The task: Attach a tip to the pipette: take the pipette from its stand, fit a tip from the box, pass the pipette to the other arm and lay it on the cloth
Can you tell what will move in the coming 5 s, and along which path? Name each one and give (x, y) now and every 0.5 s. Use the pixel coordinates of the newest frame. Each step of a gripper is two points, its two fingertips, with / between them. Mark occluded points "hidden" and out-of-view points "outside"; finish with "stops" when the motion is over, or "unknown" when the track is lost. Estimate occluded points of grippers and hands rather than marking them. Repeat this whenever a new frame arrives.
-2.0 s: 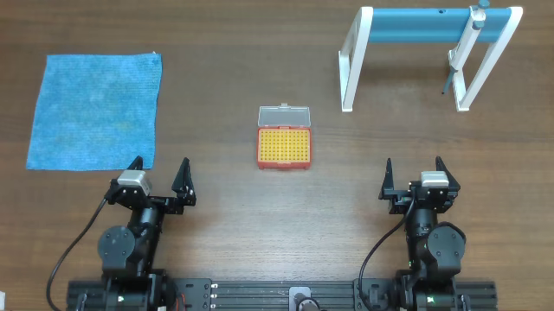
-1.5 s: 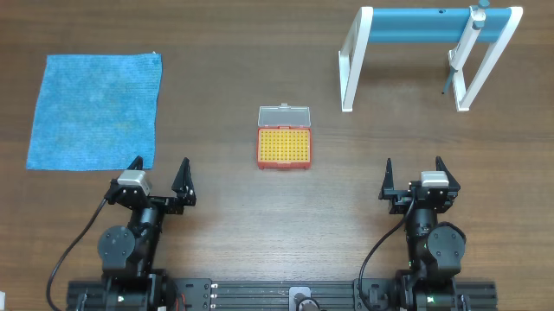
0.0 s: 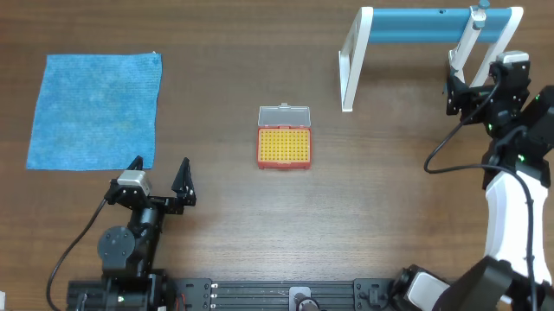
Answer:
white and blue pipette: (467, 41) (467, 41) (467, 41) (467, 41) (466, 41) (466, 41) (465, 33) (326, 75) (280, 106) stops
robot's right gripper: (451, 73)/(493, 68) (443, 55)/(483, 53) (449, 47)/(481, 45) (450, 46)/(472, 45) (456, 46)/(467, 45) (458, 45)/(465, 45) (469, 33)/(476, 31) (301, 74)/(304, 68) (275, 114)/(277, 110) stops

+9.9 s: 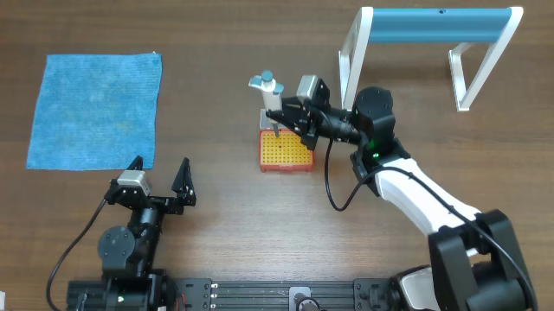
white and blue pipette: (271, 99) (267, 66) (266, 62) (254, 76) (235, 97) (216, 118) (212, 120) (211, 117) (198, 112) (134, 99) (104, 95)
yellow pipette tip: (278, 138) (272, 116) (269, 116) (259, 129) (244, 146) (228, 163) (226, 171) (226, 177) (214, 181) (149, 178) (108, 164)
robot's left gripper: (142, 153)/(184, 156) (142, 153)/(185, 156) (142, 153)/(184, 156) (146, 137)/(189, 146) (205, 78)/(227, 136) (210, 84)/(226, 138) (216, 97)/(222, 118) (217, 100)/(221, 111) (198, 75)/(201, 79) (134, 88)/(142, 86) (92, 51)/(101, 50)
robot's right gripper: (269, 107)/(270, 103) (264, 70)/(265, 66) (261, 77)/(263, 73) (258, 80)/(260, 76) (238, 114)/(238, 109) (213, 137)/(212, 132) (212, 134)/(211, 129) (212, 145)/(210, 122) (259, 110)/(265, 85) (364, 69)/(411, 51) (441, 198)/(512, 189)

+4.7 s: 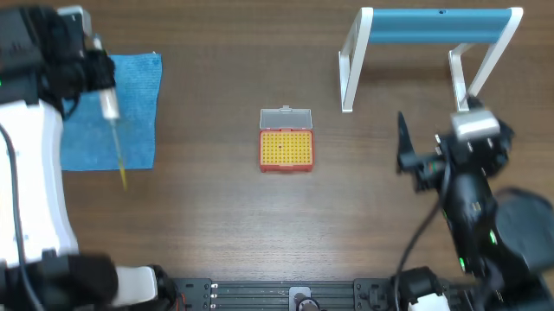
yellow pipette tip: (123, 176) (99, 156) (106, 148) (115, 156) (113, 158) (112, 159) (112, 159) hidden (112, 159) stops
robot's left gripper: (97, 54)/(107, 53) (100, 69)/(109, 68) (103, 63)/(111, 62) (112, 69)/(119, 68) (103, 78)/(137, 74) (63, 28)/(108, 25) outside outside/(34, 112) (88, 135)/(147, 140) (123, 145)/(169, 147) (139, 153)/(184, 155)
robot's right gripper: (404, 118)/(468, 104) (435, 224)/(504, 216) (383, 159)/(437, 153) (370, 163)/(418, 157) stops

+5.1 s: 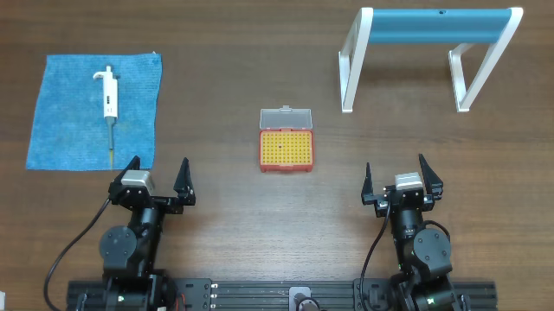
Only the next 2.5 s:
robot's right gripper: (370, 164)/(418, 156) (370, 164)/(418, 156) (370, 164)/(418, 156) (396, 157)/(444, 161) (402, 156)/(449, 162) (402, 156)/(449, 162)

